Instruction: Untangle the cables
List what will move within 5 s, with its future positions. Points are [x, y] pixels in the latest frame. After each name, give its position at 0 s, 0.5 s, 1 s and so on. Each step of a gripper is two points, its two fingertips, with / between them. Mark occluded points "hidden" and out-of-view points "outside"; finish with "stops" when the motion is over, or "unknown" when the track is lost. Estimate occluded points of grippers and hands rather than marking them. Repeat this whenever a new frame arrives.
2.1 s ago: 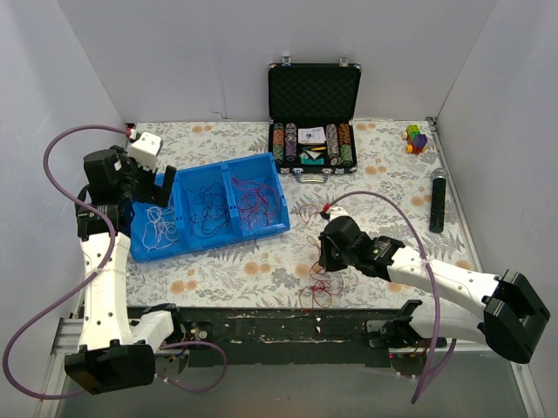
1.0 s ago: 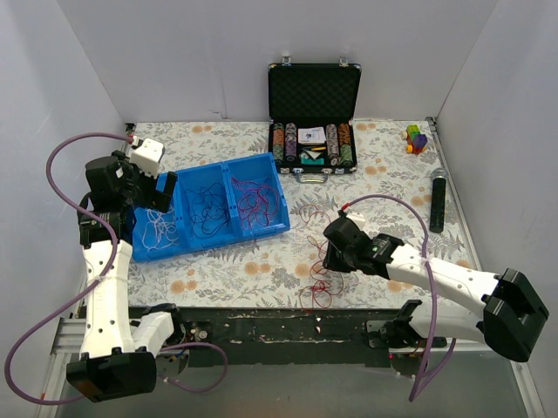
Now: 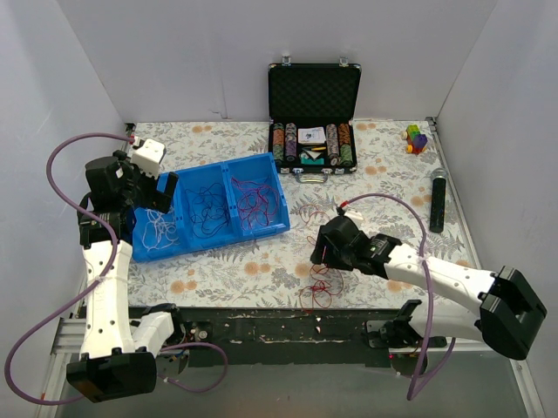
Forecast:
red cable: [317, 265] [312, 261] [288, 245] [266, 230] [259, 232] [250, 247] [248, 251] [248, 251] [248, 251] [240, 228] [243, 225]
robot's left gripper: [137, 176]/[172, 190] [136, 176]/[171, 190] [137, 177]/[172, 191] [137, 178]/[172, 193] [137, 182]/[172, 196] [174, 192]/[200, 218] [187, 216]/[206, 244] [184, 213]/[205, 241] [183, 212]/[205, 238] [202, 221]/[219, 249] [216, 219]/[229, 249]
robot's right gripper: [312, 258]/[330, 261] [315, 244]/[315, 244] [270, 181]/[270, 181] [244, 134]/[244, 134] [242, 97]/[242, 97] [268, 213]/[290, 200] [273, 245]/[295, 234] [276, 251]/[291, 244] [284, 253]/[284, 253] [260, 196]/[260, 196] [259, 186]/[259, 186]

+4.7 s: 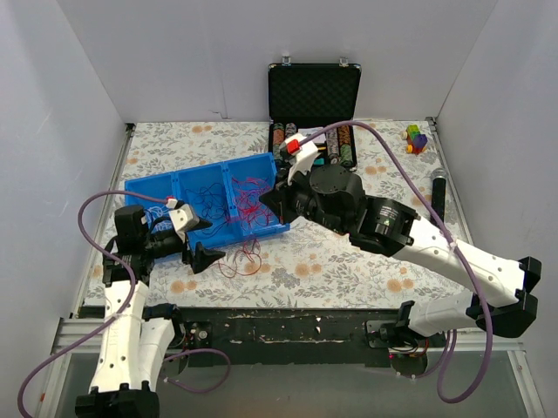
red cable: [244, 228] [242, 223] [245, 227] [245, 232] [244, 237] [244, 238] [244, 238] [244, 238] [243, 238] [246, 224] [238, 187]
robot's left gripper: [212, 224]/[226, 252] [214, 222]/[228, 251] [208, 224]/[224, 252] [203, 219]/[220, 247] [199, 217]/[218, 246] [195, 213]/[217, 241] [181, 193]/[210, 216] [178, 197]/[207, 219] [177, 199]/[207, 220] stops
robot's right gripper: [260, 196]/[260, 196] [252, 181]/[252, 181] [259, 169]/[259, 169] [255, 176]/[255, 176] [247, 188]/[261, 180] [246, 197]/[267, 184] [250, 274]/[269, 256] [244, 264]/[254, 255] [247, 253]/[247, 253] [248, 224]/[248, 224] [241, 149]/[241, 149]

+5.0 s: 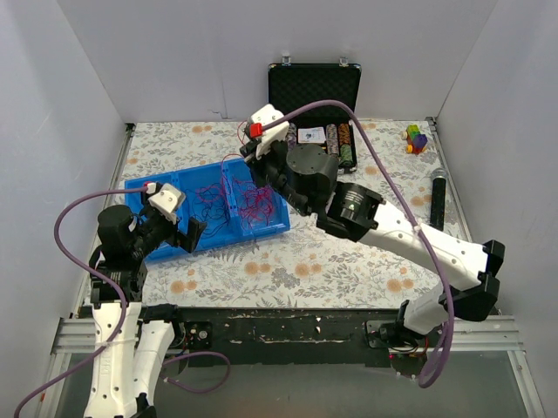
red cable: [237, 185] [246, 182] [252, 163] [262, 145] [301, 126] [267, 129] [248, 129] [246, 130] [247, 131] [253, 154] [255, 185]
robot's left gripper: [177, 202]/[207, 222] [177, 204]/[207, 225] [178, 206]/[207, 227] [178, 207]/[207, 227] [178, 207]/[208, 227] [178, 209]/[208, 229] [178, 210]/[207, 231] [178, 213]/[207, 234] stops
robot's right gripper: [242, 147]/[242, 147] [246, 131]/[246, 131] [257, 69]/[257, 69] [275, 38]/[275, 38] [339, 18]/[339, 18] [283, 32]/[283, 32] [271, 32]/[271, 32] [261, 37]/[261, 37] [260, 37]/[260, 37] [258, 72]/[258, 72] [255, 142]/[255, 142]

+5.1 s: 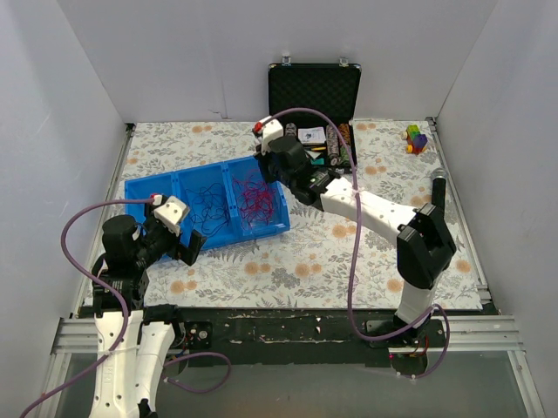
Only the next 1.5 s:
robot's left gripper: [178, 216]/[207, 236] [178, 216]/[207, 236] [181, 211]/[210, 229] [180, 205]/[209, 218]
robot's right gripper: [259, 163]/[259, 163] [252, 195]/[253, 194] [247, 188]/[269, 176] [300, 208]/[301, 207]

